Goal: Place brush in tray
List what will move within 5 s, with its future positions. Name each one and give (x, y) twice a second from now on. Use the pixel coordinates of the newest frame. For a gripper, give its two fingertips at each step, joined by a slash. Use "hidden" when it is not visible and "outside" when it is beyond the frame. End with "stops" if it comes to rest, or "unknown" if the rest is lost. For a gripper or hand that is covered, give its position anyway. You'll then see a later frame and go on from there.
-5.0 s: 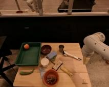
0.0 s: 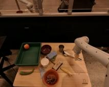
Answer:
white dish brush: (71, 55) (70, 55) (69, 54) (68, 54) (67, 53) (66, 53) (65, 52) (64, 52) (63, 51) (62, 51) (61, 50)
blue sponge: (52, 55) (51, 55) (50, 55) (49, 56) (48, 56) (47, 56) (46, 56) (45, 56) (44, 56) (43, 56) (42, 57)
round green fruit: (53, 58) (52, 58) (52, 58) (52, 58) (52, 58) (52, 58) (51, 58) (51, 58) stops
robot's right gripper: (75, 60)/(72, 51) (75, 61)/(71, 52) (75, 61)/(71, 53) (74, 60)/(72, 55) (74, 58)/(73, 58) (74, 56)/(73, 56) (71, 55)/(71, 55) (69, 54)/(69, 54) (67, 53)/(66, 52) (64, 51)/(64, 51) (63, 51)/(63, 50)

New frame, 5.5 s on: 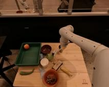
white dish brush: (60, 49) (58, 49) (56, 48) (54, 47) (52, 47) (49, 46) (47, 46) (45, 45) (43, 45) (41, 44) (41, 45)
robot's right gripper: (62, 49)/(62, 49) (61, 48)/(60, 47) (60, 45)/(59, 44) (57, 43)/(57, 42) (54, 41)/(54, 41) (52, 41)/(51, 41) (49, 42)/(49, 41) (47, 42)/(46, 41) (44, 42)/(44, 42) (43, 43)/(43, 43) (42, 44)/(42, 44)

